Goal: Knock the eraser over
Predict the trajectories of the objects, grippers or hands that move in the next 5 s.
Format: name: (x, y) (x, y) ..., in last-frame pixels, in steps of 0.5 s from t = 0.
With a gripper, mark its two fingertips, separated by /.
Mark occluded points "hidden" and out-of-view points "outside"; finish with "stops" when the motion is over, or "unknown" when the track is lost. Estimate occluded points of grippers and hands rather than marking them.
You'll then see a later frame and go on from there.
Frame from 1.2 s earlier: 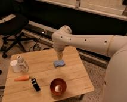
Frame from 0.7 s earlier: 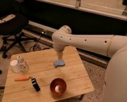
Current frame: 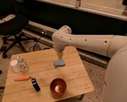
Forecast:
robot's right gripper: (58, 58)/(52, 46) (58, 58)/(52, 46) (58, 58)/(52, 46) (57, 58)/(50, 46) (49, 61)/(39, 50) (44, 70)/(31, 60) (44, 75)/(30, 66) (40, 78)/(28, 69) (33, 81)/(28, 76) (30, 84)/(29, 84) (31, 88)/(30, 87)

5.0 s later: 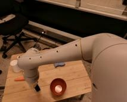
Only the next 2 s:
black and white eraser: (36, 85) (36, 85) (37, 83) (41, 75) (41, 75)
robot's right gripper: (31, 88)/(30, 87) (35, 90)/(34, 89) (34, 80)/(33, 80) (42, 66)/(42, 64) (45, 68)/(43, 58)

